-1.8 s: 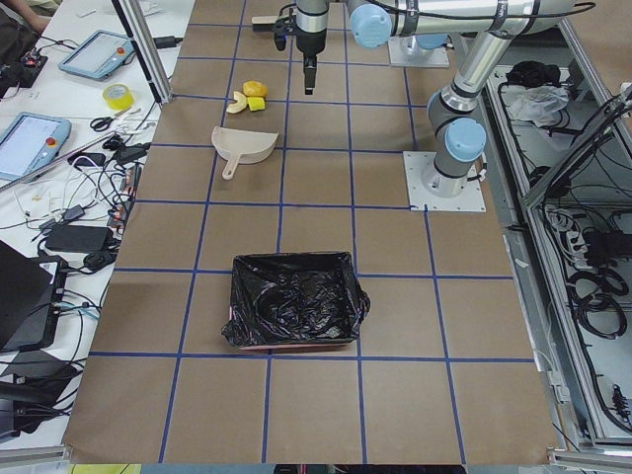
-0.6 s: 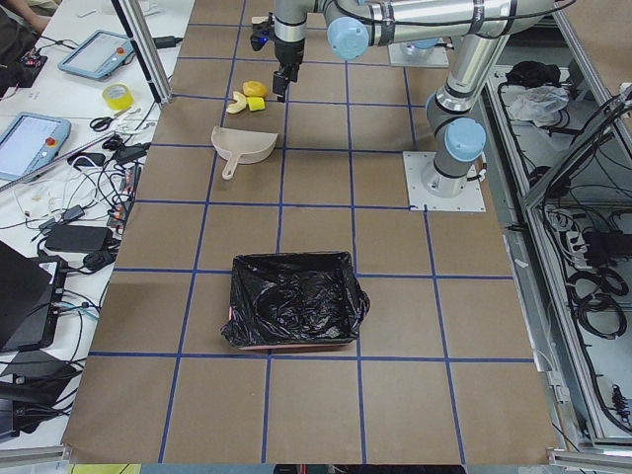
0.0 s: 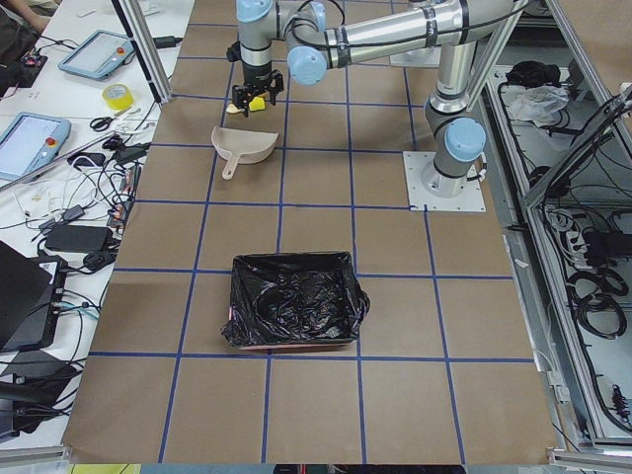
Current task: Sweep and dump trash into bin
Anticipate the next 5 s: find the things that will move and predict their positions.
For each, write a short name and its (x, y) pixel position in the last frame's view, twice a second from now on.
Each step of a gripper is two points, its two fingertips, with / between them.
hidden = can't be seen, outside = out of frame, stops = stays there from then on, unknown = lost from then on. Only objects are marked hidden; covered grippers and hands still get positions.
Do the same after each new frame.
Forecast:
beige hand brush with black bristles: hidden hidden hidden (276, 21) (276, 19) (276, 18) (276, 16) (273, 27) (271, 43) (270, 58) (269, 72)
robot's left gripper: (247, 116)/(272, 105) (219, 140)/(248, 135) (213, 156)/(241, 154) (216, 165)/(243, 163) (216, 168)/(242, 167) (220, 170)/(241, 168) (226, 170)/(236, 169) stops
robot's right gripper: outside (296, 16)/(292, 4) (302, 20)/(298, 9) (304, 21)/(301, 12) (304, 20)/(302, 15) (304, 18)/(303, 15) (303, 15)/(303, 12) (301, 31)/(301, 27) (301, 49)/(301, 44) (298, 69)/(299, 63) (294, 79)/(295, 73)

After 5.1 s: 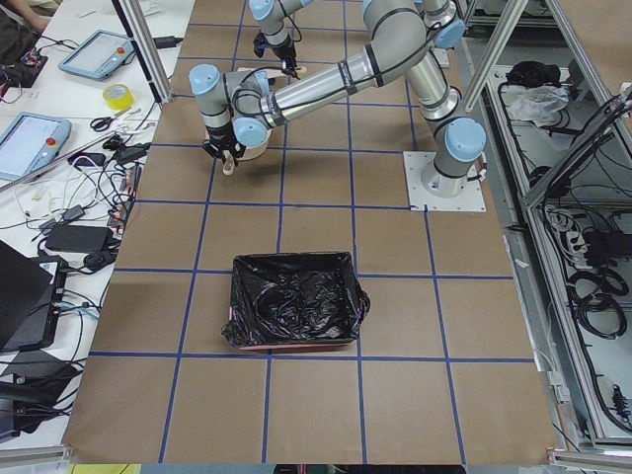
beige dustpan: (242, 143) (242, 143) (242, 143) (242, 143) (242, 142) (242, 141) (242, 140) (242, 139) (242, 141) (242, 145) (245, 157)
beige hand brush with black bristles: (269, 75) hidden hidden hidden hidden hidden hidden hidden hidden hidden (261, 16)
robot's left gripper: (226, 166)/(236, 165) (227, 165)/(236, 165) (227, 165)/(236, 165) (227, 165)/(236, 164) (227, 164)/(236, 164) (226, 163)/(236, 163) (226, 163)/(236, 163) (226, 160)/(235, 160) (225, 157)/(235, 157) (225, 164)/(235, 164) (228, 187)/(239, 187)
robot's right gripper: (294, 79)/(295, 74) (293, 86)/(294, 81) (289, 100)/(290, 95) (288, 108)/(289, 103) (292, 117)/(294, 112) (294, 123)/(295, 118) (291, 125)/(293, 121) (287, 115)/(289, 111) (278, 67)/(280, 63) (280, 29)/(281, 25) (291, 11)/(291, 8)

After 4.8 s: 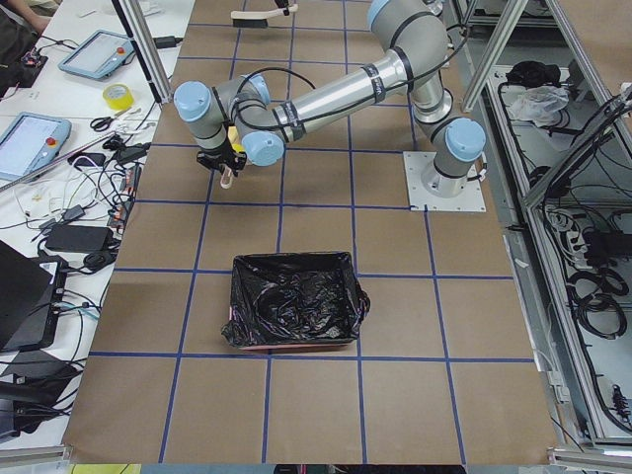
beige dustpan: (242, 148) (252, 175) (268, 220) (289, 275) (295, 298) (294, 306) (289, 305) (286, 308) (286, 309) (290, 306) (293, 302)
beige hand brush with black bristles: (259, 17) (264, 14) (268, 15) (271, 19) stops
yellow sponge piece: (239, 142) (250, 171) (266, 215) (284, 269) (286, 295) (281, 307) (275, 309) (273, 310) (276, 309) (282, 303) (288, 298)
orange-brown bread roll: hidden hidden hidden (312, 286) (310, 292) (308, 300) (308, 304) (310, 308) (315, 311) (324, 311) (333, 312)
pale curved croissant: hidden hidden hidden hidden hidden (285, 281) (282, 282) (280, 285) (290, 288) (309, 288) (326, 288)
robot's left gripper: (226, 179)/(237, 179) (235, 210)/(247, 212) (254, 256)/(267, 260) (260, 299)/(272, 305) (250, 330)/(261, 338) (240, 333)/(250, 343) (232, 326)/(241, 337) (224, 321)/(233, 333) (234, 312)/(242, 323) (240, 304)/(248, 315) (242, 297)/(250, 307)
robot's right gripper: (288, 15)/(289, 11) (294, 12)/(295, 9) (295, 19)/(295, 16) (297, 19)/(297, 15) (299, 19)/(299, 15) (300, 19)/(299, 12) (297, 16)/(297, 7) outside outside outside outside

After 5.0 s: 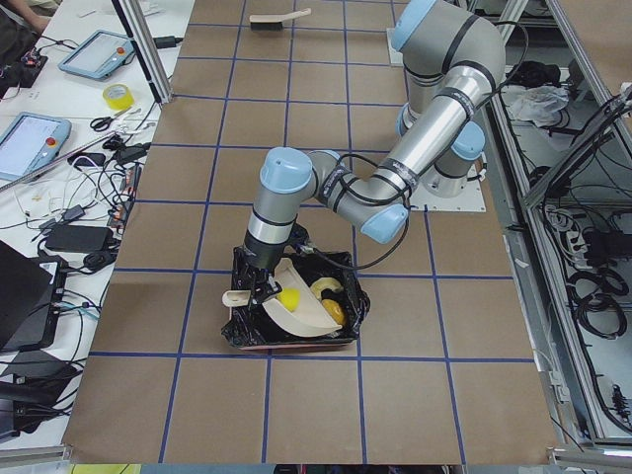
beige dustpan: (293, 302) (296, 301) (300, 299) (307, 297) (310, 291) (309, 282) (307, 272) (294, 233) (275, 178) (258, 132) (251, 133)
yellow sponge piece: (287, 298) (293, 291) (300, 283) (306, 281) (309, 284) (310, 295) (311, 306) stops
robot's left gripper: (242, 297)/(250, 308) (239, 291)/(247, 301) (256, 279)/(265, 288) (269, 271)/(278, 280) (277, 276)/(287, 285) (279, 275)/(289, 284) (268, 272)/(279, 282) (247, 222)/(257, 233) (229, 166)/(241, 173) (223, 150)/(234, 154) (221, 150)/(232, 151)

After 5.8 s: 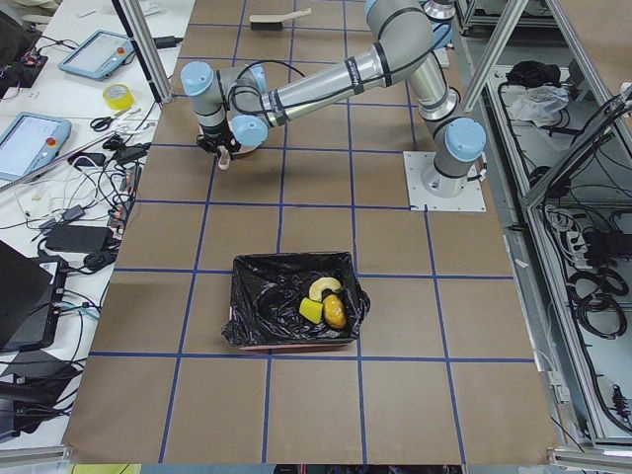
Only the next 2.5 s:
robot's left gripper: (221, 159)/(231, 159) (228, 163)/(237, 163) (231, 164)/(241, 164) (223, 155)/(245, 154) (232, 117)/(256, 111) (260, 86)/(282, 73)

